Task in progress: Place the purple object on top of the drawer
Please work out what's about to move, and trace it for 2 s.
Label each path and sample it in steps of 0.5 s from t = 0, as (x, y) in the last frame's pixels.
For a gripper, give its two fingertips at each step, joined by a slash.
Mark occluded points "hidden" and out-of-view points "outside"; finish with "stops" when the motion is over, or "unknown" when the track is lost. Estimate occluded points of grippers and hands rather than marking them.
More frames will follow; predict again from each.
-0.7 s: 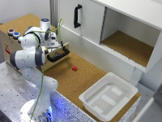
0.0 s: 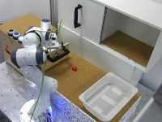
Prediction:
small purple object: (47, 52) (47, 47) (46, 42) hidden hidden
robot gripper: (47, 53)/(52, 51) (46, 48)/(50, 47) (46, 43)/(48, 42) (42, 38)/(44, 37) (38, 33)/(40, 32)

